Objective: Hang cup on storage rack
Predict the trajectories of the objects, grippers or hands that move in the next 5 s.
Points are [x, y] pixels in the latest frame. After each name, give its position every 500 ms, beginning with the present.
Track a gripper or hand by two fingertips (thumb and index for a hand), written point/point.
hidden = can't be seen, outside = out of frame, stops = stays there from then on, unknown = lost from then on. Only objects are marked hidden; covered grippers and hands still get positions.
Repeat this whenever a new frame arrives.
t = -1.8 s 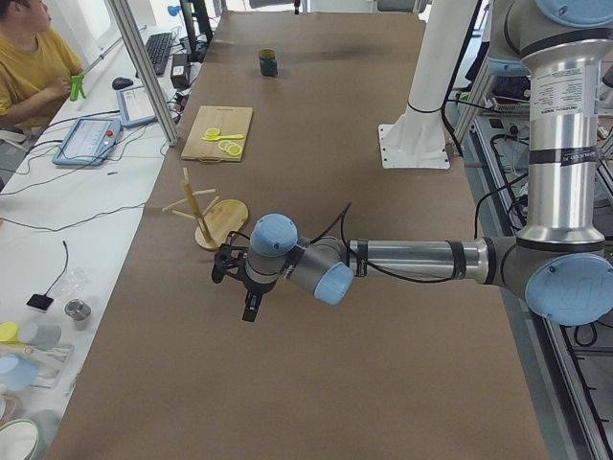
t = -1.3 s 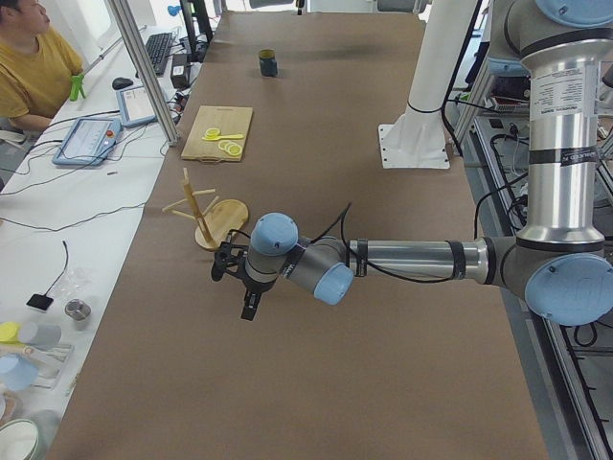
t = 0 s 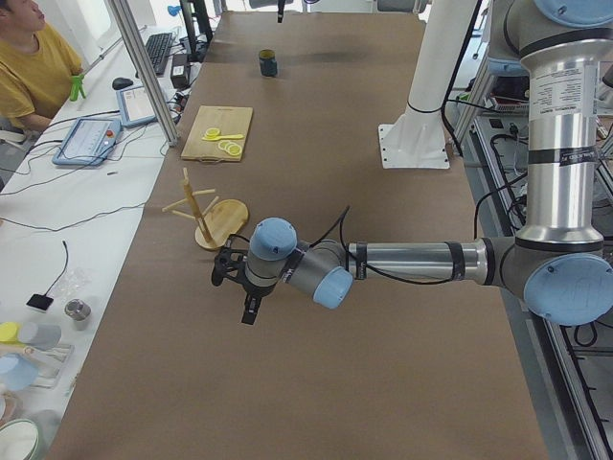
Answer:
dark blue cup with yellow interior: [268, 63] [268, 63] [268, 63] [268, 63] [268, 63] [268, 63] [271, 69] [275, 79] [289, 108] [297, 124] [301, 130]
hand on the left: [50, 120]/[56, 126] [50, 120]/[56, 126] [50, 120]/[56, 126] [50, 120]/[56, 126] [50, 120]/[56, 126] [50, 120]/[56, 126] [43, 86]/[49, 86] [34, 37]/[38, 28] [35, 24]/[34, 14] [35, 20]/[32, 9] [33, 20]/[30, 10]
robot's left gripper: [248, 317]/[256, 285] [248, 318]/[257, 286] [249, 318]/[257, 286] [249, 317]/[259, 285] [249, 316]/[258, 284] [247, 315]/[257, 283] [247, 315]/[257, 284] [246, 312]/[257, 281] [246, 302]/[258, 273] [243, 298]/[258, 270] [239, 299]/[255, 272]
robot's right gripper: [280, 26]/[281, 21] [264, 46]/[271, 41] [265, 50]/[273, 44] [271, 53]/[278, 47] [270, 56]/[278, 50] [271, 60]/[276, 56] [273, 58]/[273, 58] [279, 74]/[280, 74] [294, 107]/[294, 107] [309, 124]/[309, 123] [311, 128]/[312, 127]

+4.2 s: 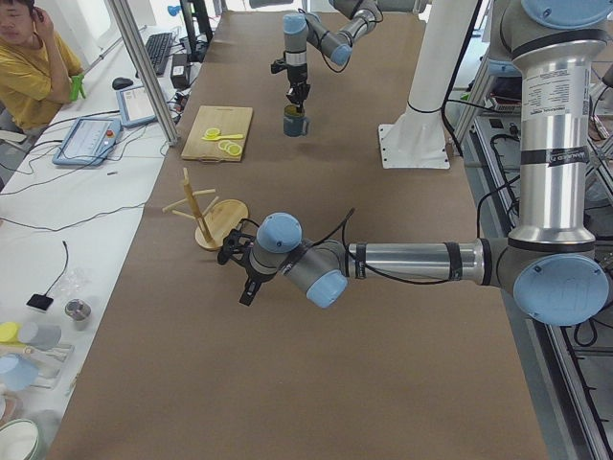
dark blue cup with yellow interior: [295, 121] [299, 127] [303, 132] stops
hand on the left: [35, 19]/[33, 9] [34, 20]/[31, 10] [33, 21]/[29, 11] [32, 21]/[28, 11] [32, 21]/[28, 11] [32, 21]/[28, 11] [38, 19]/[38, 11] [47, 22]/[52, 16] [55, 27]/[63, 23] [51, 25]/[58, 20] [46, 23]/[53, 17]
robot's left gripper: [246, 297]/[260, 269] [241, 301]/[256, 273] [243, 286]/[258, 260] [261, 235]/[274, 210] [280, 184]/[294, 163] [293, 161]/[307, 142] [313, 155]/[326, 139] [310, 155]/[324, 141] [306, 155]/[319, 143] [308, 153]/[317, 143] [315, 146]/[318, 142]
robot's right gripper: [301, 116]/[301, 116] [310, 126]/[311, 126] [310, 129]/[314, 125] [298, 113]/[310, 105] [287, 82]/[298, 76] [284, 58]/[293, 52] [288, 49]/[293, 41] [287, 48]/[292, 39] stops

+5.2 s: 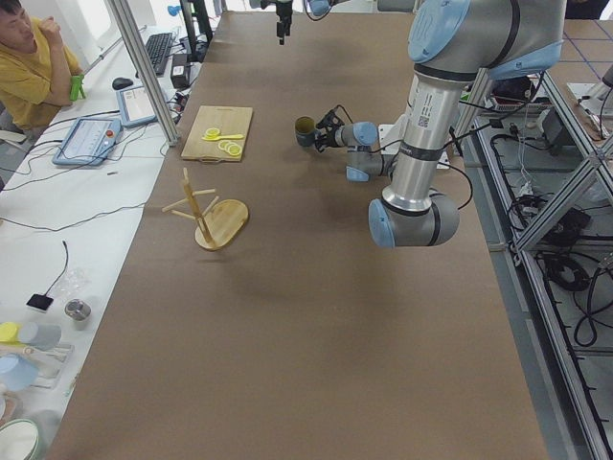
dark blue cup with yellow interior: [306, 131] [278, 123] [236, 138] [198, 153] [186, 155] [182, 160] [183, 160] [190, 150] [193, 151] [196, 156] [198, 162]
hand on the left: [43, 24]/[49, 17] [28, 27]/[27, 20] [25, 27]/[25, 20] [26, 27]/[27, 19] [29, 28]/[29, 20] [27, 27]/[27, 20] [27, 27]/[26, 20] [26, 27]/[26, 20] [37, 29]/[40, 25] [53, 33]/[59, 32] [66, 35]/[75, 38]
robot's left gripper: [315, 143]/[318, 139] [293, 130]/[295, 126] [248, 126]/[247, 121] [210, 144]/[207, 139] [197, 141]/[193, 138] [190, 143]/[185, 141] [189, 148]/[184, 148] [197, 135]/[193, 133] [208, 136]/[203, 134] [211, 140]/[206, 138] [207, 149]/[202, 147]

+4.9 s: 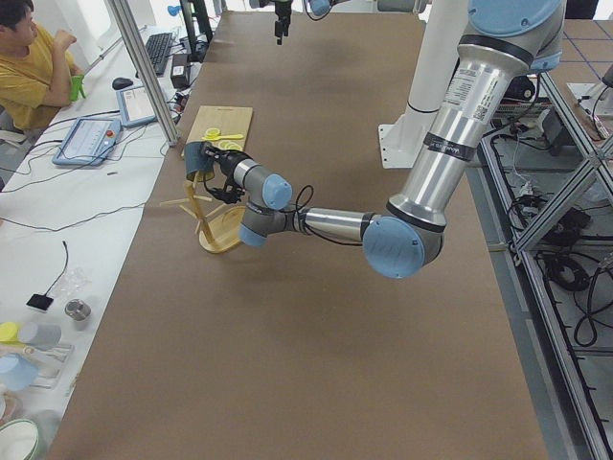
dark blue cup with yellow interior: [198, 161] [198, 167] [198, 173] [201, 176] stops
robot's left gripper: [208, 147]/[203, 145] [205, 157]/[200, 155] [208, 162]/[201, 159] [223, 169]/[202, 159] [247, 194]/[232, 178] [260, 242]/[258, 213] [226, 286]/[230, 253] [209, 326]/[221, 296] [240, 304]/[249, 274] [265, 303]/[275, 273] [279, 312]/[287, 281]
robot's right gripper: [280, 48]/[286, 40] [280, 48]/[286, 40] [280, 48]/[286, 40] [280, 49]/[286, 41] [281, 49]/[287, 42] [280, 48]/[285, 40] [279, 38]/[283, 29] [286, 28]/[289, 18] [297, 26]/[299, 16] stops

